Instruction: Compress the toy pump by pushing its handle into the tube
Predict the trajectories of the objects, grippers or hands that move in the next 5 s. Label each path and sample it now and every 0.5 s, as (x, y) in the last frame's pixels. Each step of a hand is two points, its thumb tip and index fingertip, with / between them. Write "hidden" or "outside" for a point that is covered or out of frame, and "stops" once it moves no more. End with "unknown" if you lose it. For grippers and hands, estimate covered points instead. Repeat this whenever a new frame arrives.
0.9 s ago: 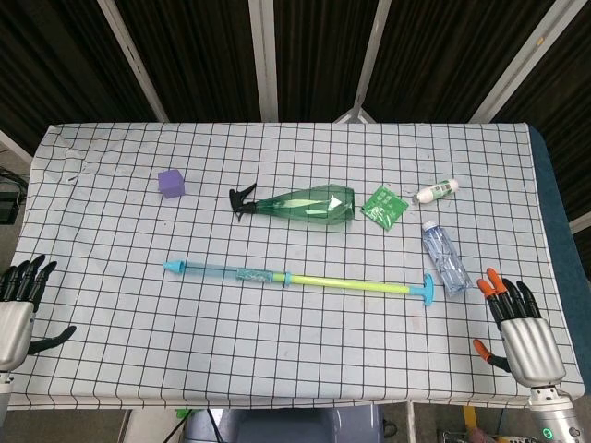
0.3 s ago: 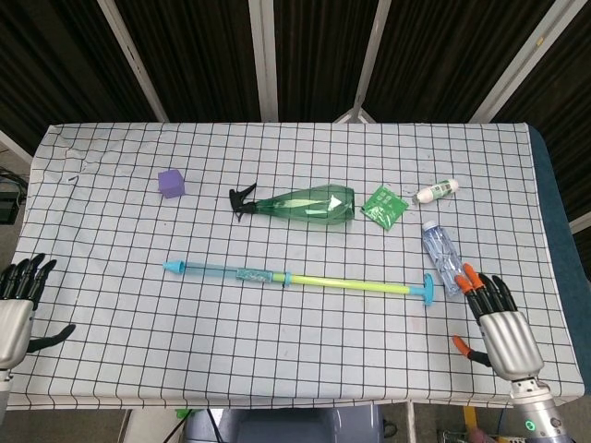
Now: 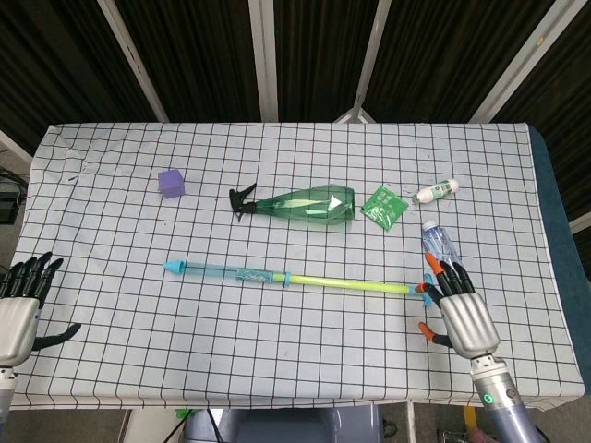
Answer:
left robot hand: (79, 325)/(62, 260) (83, 324)/(66, 259) (85, 323)/(67, 258) (86, 322)/(69, 258) (87, 322)/(71, 258) (111, 311)/(107, 253) (144, 291)/(149, 247) (169, 278)/(175, 248) (174, 278)/(176, 256) (175, 279)/(176, 261) (175, 279)/(175, 262)
right robot hand: (420, 324)/(417, 289) (393, 303)/(392, 278) (400, 296)/(400, 277) (405, 296)/(407, 280) (407, 296)/(409, 281) (402, 300)/(403, 286) stops

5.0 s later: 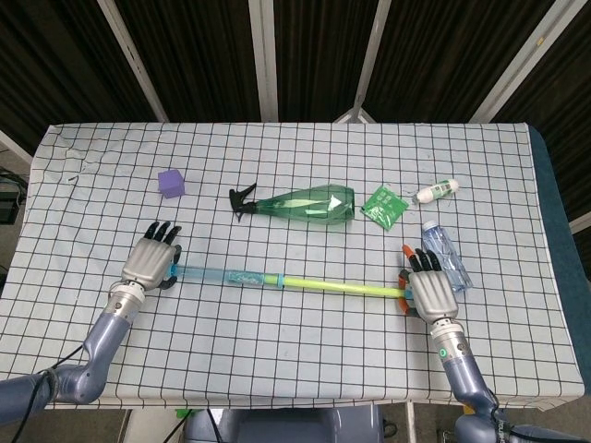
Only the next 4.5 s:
blue and green toy pump: (294, 282) (295, 284) (295, 285) (288, 290) (281, 293) (277, 293) (276, 294) (281, 299) stops
left robot hand: (175, 279)/(175, 262) (184, 281)/(185, 264) (192, 283)/(192, 266) (196, 286)/(197, 268) (197, 287)/(197, 270) (200, 288)/(201, 271) (203, 289)/(203, 272) (202, 296)/(211, 250) (174, 307)/(181, 247) (154, 314)/(157, 248)
right robot hand: (401, 300)/(402, 286) (397, 302)/(397, 288) (388, 301)/(388, 287) (373, 309)/(372, 294) (359, 313)/(358, 298) (348, 312)/(347, 297) (343, 313)/(343, 298) (353, 311)/(343, 269) (394, 312)/(388, 259) (423, 313)/(422, 258)

